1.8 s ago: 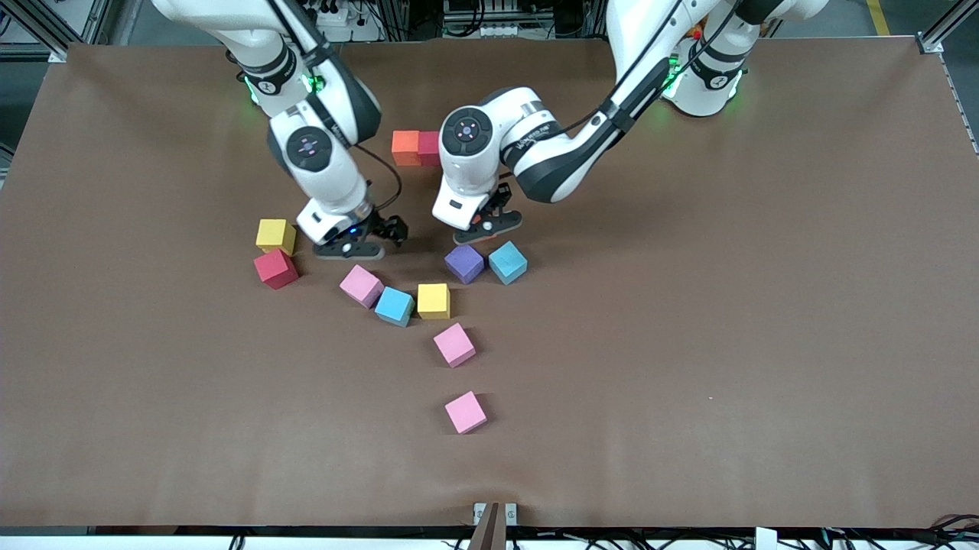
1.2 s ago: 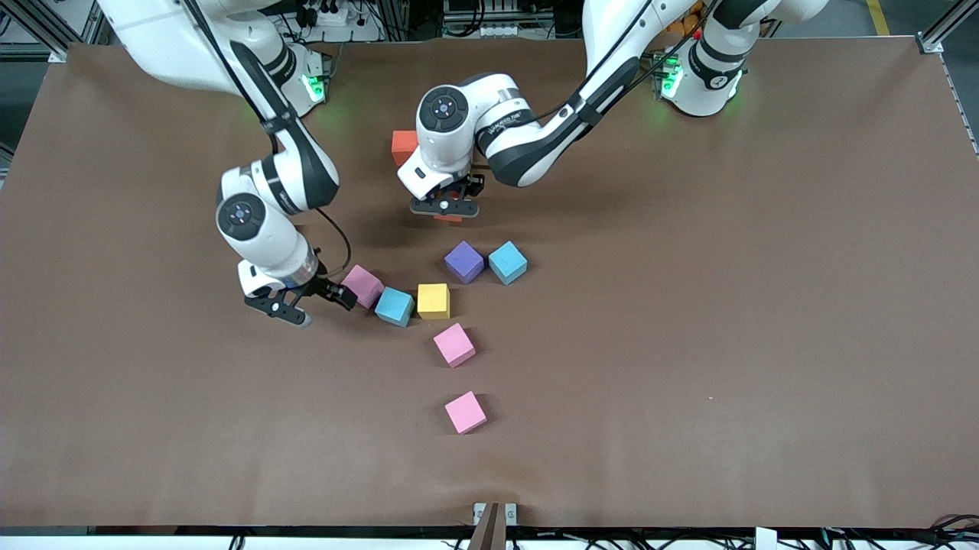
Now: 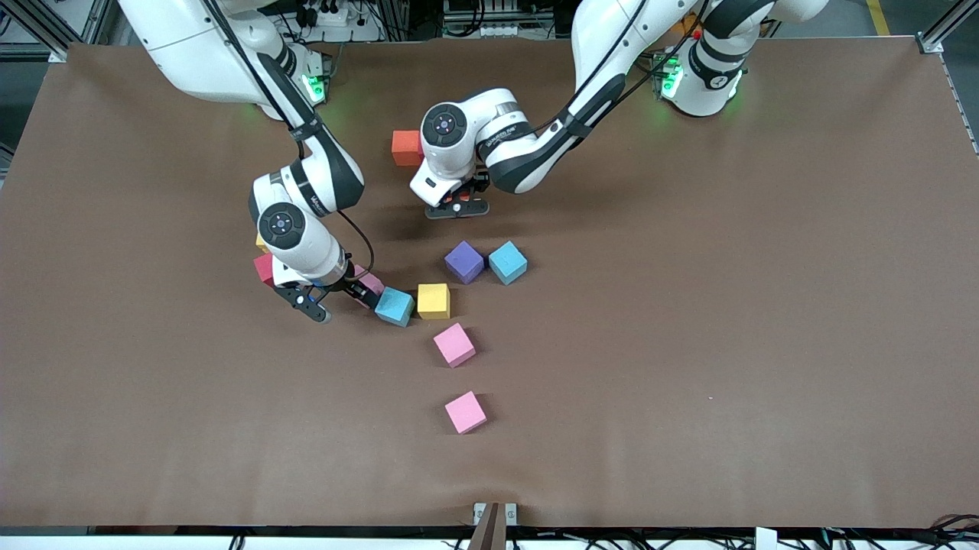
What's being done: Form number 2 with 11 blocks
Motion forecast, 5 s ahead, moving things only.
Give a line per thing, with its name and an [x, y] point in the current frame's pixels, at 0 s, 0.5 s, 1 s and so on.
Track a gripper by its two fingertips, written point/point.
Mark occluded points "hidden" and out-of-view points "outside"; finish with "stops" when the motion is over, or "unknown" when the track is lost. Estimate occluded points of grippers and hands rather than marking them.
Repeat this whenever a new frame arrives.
pink block: [363, 286] [363, 286] [361, 288] [368, 279] [369, 278] [375, 261] [381, 241] [388, 222] [400, 216] [416, 209] [422, 204]
robot's left gripper: [447, 195]/[468, 193] [443, 190]/[464, 189] [447, 193]/[468, 192] [445, 191]/[466, 190] [441, 190]/[463, 189] [433, 189]/[470, 189] [448, 207]/[488, 204] [491, 251]/[533, 247] [487, 267]/[524, 253] stops
robot's right gripper: [339, 280]/[370, 301] [346, 283]/[366, 298] [347, 285]/[365, 299] [350, 274]/[367, 289] [353, 271]/[367, 289] [354, 270]/[366, 290] [366, 244]/[378, 263] [372, 211]/[380, 231] [390, 205]/[394, 226] [408, 200]/[411, 220] [411, 194]/[415, 214]

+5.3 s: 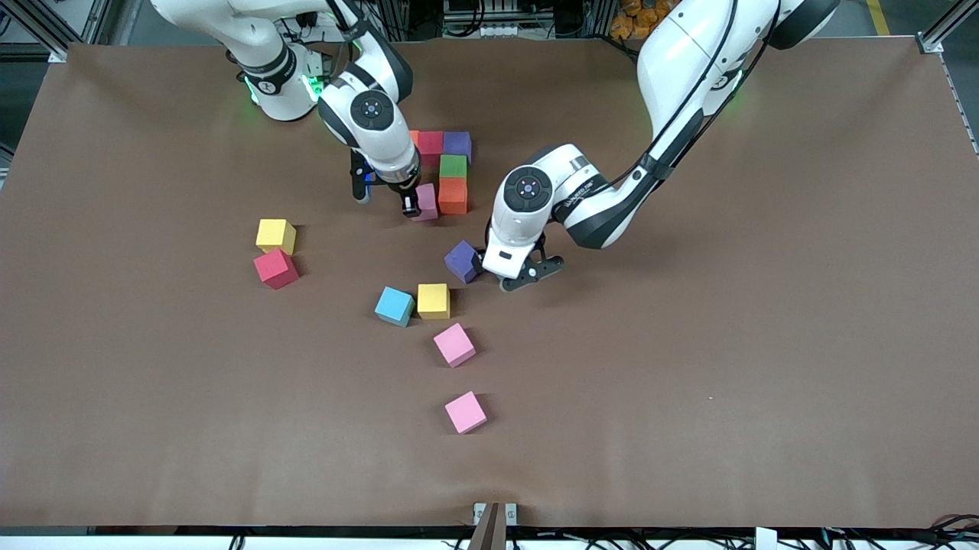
light blue block: hidden hidden hidden hidden hidden [491, 244] [432, 201] [382, 193] hidden hidden hidden
robot's left gripper: [487, 269]/[523, 253] [489, 269]/[524, 251] [483, 273]/[516, 255] [486, 274]/[516, 257] [492, 273]/[512, 262] [484, 254]/[505, 240] [426, 206]/[441, 187] [382, 204]/[385, 181] [379, 214]/[377, 193] [390, 211]/[388, 190] [392, 206]/[391, 186]
robot's right gripper: [414, 192]/[416, 212] [418, 187]/[420, 207] [417, 186]/[419, 207] [413, 177]/[417, 211] [398, 187]/[403, 222] [346, 219]/[360, 254] [318, 245]/[342, 275] [346, 288]/[380, 308] [361, 305]/[399, 320] stops

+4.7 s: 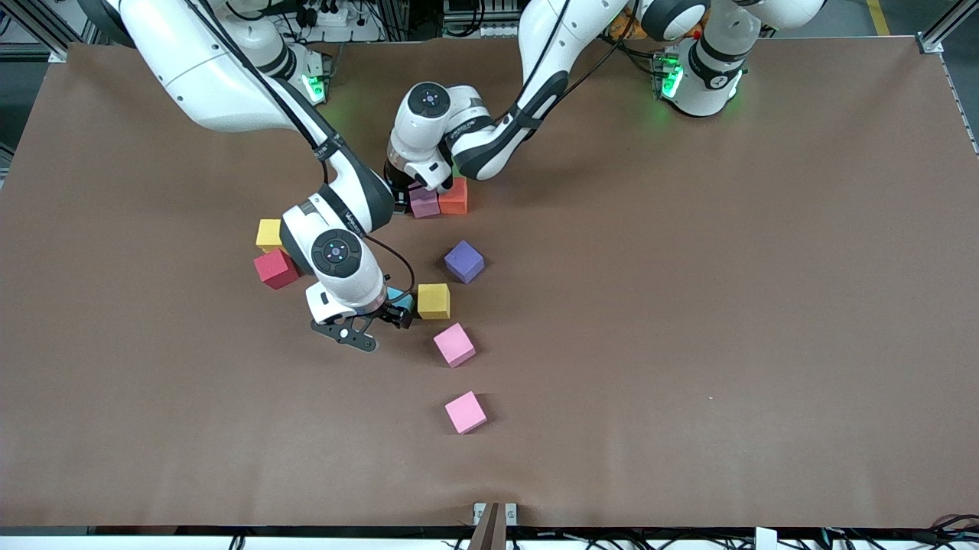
light blue block: [395, 307] [395, 307] [395, 307] [391, 305] [382, 294] [381, 272] [386, 252] [391, 240] [396, 227] [400, 221] [400, 220]
robot's left gripper: [391, 207]/[391, 187] [394, 205]/[393, 184] [398, 202]/[399, 183] [401, 201]/[402, 182] [414, 210]/[415, 178] [410, 209]/[412, 176] [406, 200]/[408, 166] [419, 189]/[425, 154] [436, 191]/[446, 155] [461, 196]/[474, 160] [478, 213]/[492, 178]
robot's right gripper: [361, 309]/[399, 324] [362, 310]/[401, 324] [369, 305]/[407, 317] [379, 308]/[402, 316] [367, 293]/[392, 299] [367, 270]/[389, 273] [374, 255]/[395, 258] [375, 248]/[396, 250] [389, 229]/[410, 230] stops

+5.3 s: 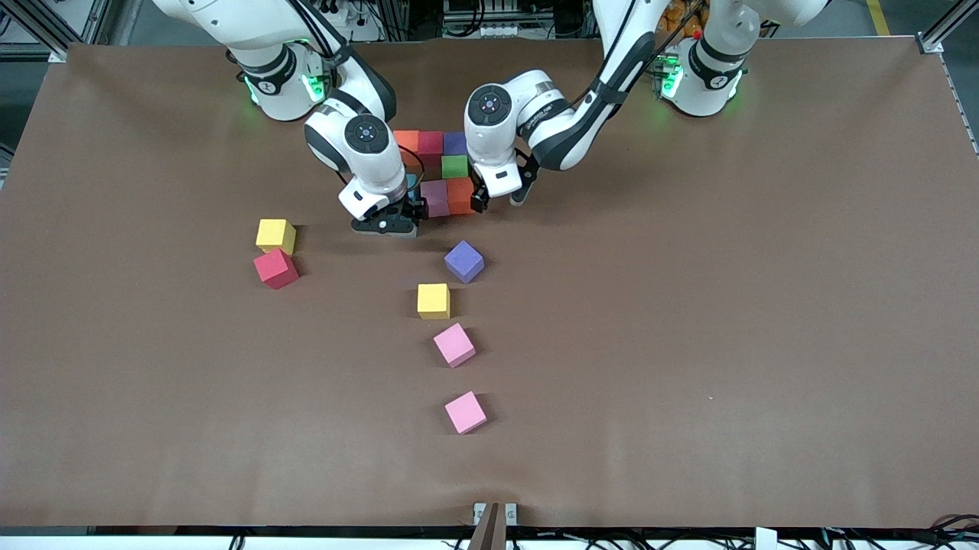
red block: [277, 269] [277, 269] [277, 269] [277, 269] [277, 269] [277, 269] [278, 270] [281, 269] [313, 272] [372, 260] [397, 252]
robot's left gripper: [483, 206]/[499, 174] [482, 195]/[500, 165] [478, 191]/[497, 161] [472, 194]/[491, 165] [472, 197]/[491, 167] [491, 228]/[514, 200] [477, 253]/[502, 225] [459, 257]/[489, 233] [458, 263]/[486, 240] [455, 270]/[483, 246] [450, 273]/[478, 248]
robot's right gripper: [382, 222]/[416, 223] [380, 227]/[419, 229] [351, 257]/[391, 264] [263, 273]/[306, 275] [256, 282]/[297, 271] [256, 283]/[295, 268] [256, 280]/[294, 266] [267, 278]/[291, 269] [299, 279]/[325, 271] [356, 265]/[381, 264] [385, 257]/[409, 258]

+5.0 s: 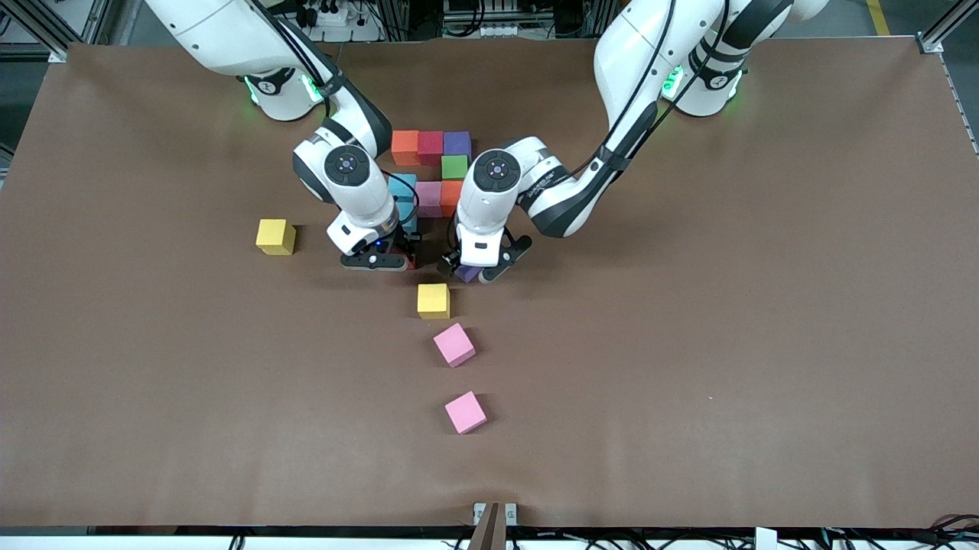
purple block: [463, 263] [463, 263] [463, 263] [462, 258] [451, 249] [437, 247] [428, 250] stops
robot's left gripper: [450, 273]/[478, 248] [453, 273]/[481, 249] [458, 272]/[474, 255] [457, 266]/[471, 250] [452, 263]/[462, 244] [431, 257]/[435, 236] [429, 265]/[429, 243] [425, 258]/[425, 237] [431, 258]/[431, 236] [431, 257]/[431, 235] [434, 261]/[434, 225]
robot's right gripper: [386, 257]/[410, 258] [388, 256]/[412, 256] [386, 254]/[410, 254] [375, 253]/[413, 253] [346, 270]/[387, 276] [284, 275]/[326, 279] [266, 253]/[307, 254] [256, 249]/[297, 250] [258, 244]/[298, 243] [258, 244]/[298, 243] [249, 244]/[289, 242]

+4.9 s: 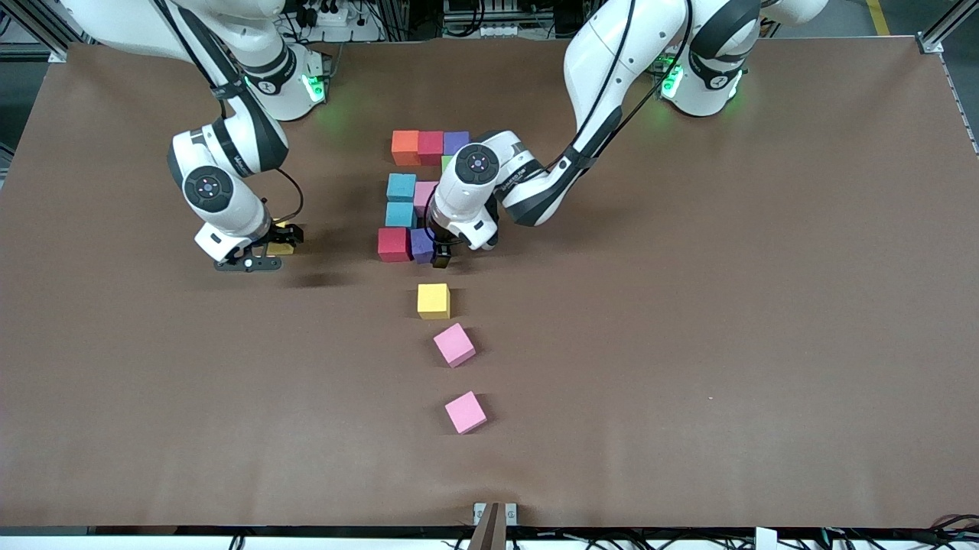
yellow block: [275, 237] [273, 236] [273, 235] [293, 239] [337, 238] [385, 232] [392, 227] [401, 224] [440, 221] [454, 234] [456, 246]
robot's left gripper: [434, 261]/[434, 225] [433, 260]/[434, 223] [449, 279]/[450, 240] [443, 296]/[443, 257] [443, 305]/[442, 268] [439, 311]/[438, 274] [444, 321]/[442, 284] [473, 346]/[473, 308] [505, 343]/[513, 302] [523, 337]/[544, 301] [533, 326]/[568, 302]
robot's right gripper: [251, 244]/[292, 243] [241, 239]/[281, 238] [251, 236]/[286, 236] [266, 238]/[289, 237] [326, 246]/[348, 240] [369, 226]/[392, 225] [377, 220]/[399, 222] [385, 216]/[406, 221] [430, 209]/[448, 222] [454, 226]/[461, 245] [454, 235]/[457, 255]

